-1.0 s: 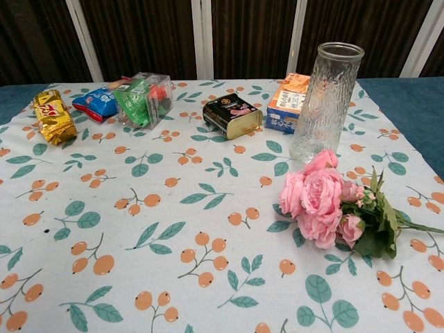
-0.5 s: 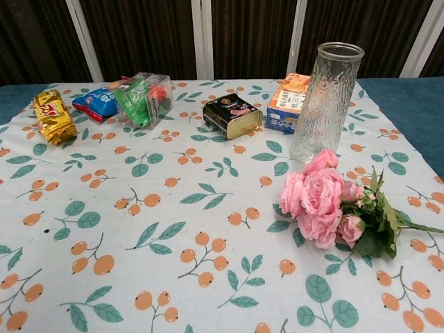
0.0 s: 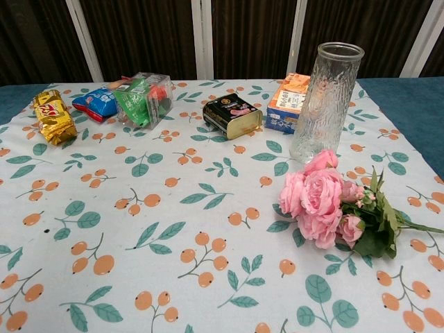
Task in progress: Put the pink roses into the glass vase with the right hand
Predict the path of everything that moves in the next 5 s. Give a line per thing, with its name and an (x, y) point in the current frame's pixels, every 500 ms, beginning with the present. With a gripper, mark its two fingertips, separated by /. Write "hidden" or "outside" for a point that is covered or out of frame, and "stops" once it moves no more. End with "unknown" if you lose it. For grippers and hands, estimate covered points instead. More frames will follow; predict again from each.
pink rose bouquet: (345, 206) (345, 206) (345, 206) (345, 202) (344, 193) (382, 95) hidden (414, 8) (380, 8) (353, 10) (348, 10)
orange-tipped gripper: outside (431, 119)/(443, 215) (364, 152)/(399, 241) (337, 163)/(361, 237) (331, 160)/(341, 215) (370, 67)/(374, 104) outside outside outside outside outside

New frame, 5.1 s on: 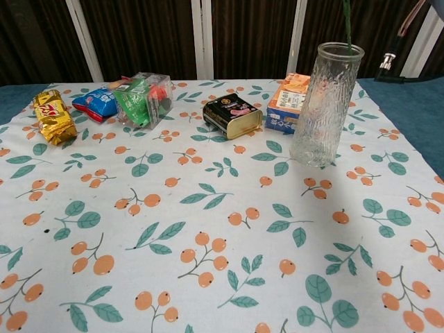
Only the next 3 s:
pink rose bouquet: (348, 10) (343, 15) (344, 21) (345, 24) (347, 26) (357, 29) (360, 30)
orange-tipped gripper: outside outside outside (344, 0)/(336, 1) (347, 3)/(335, 13) (387, 28)/(368, 60) outside

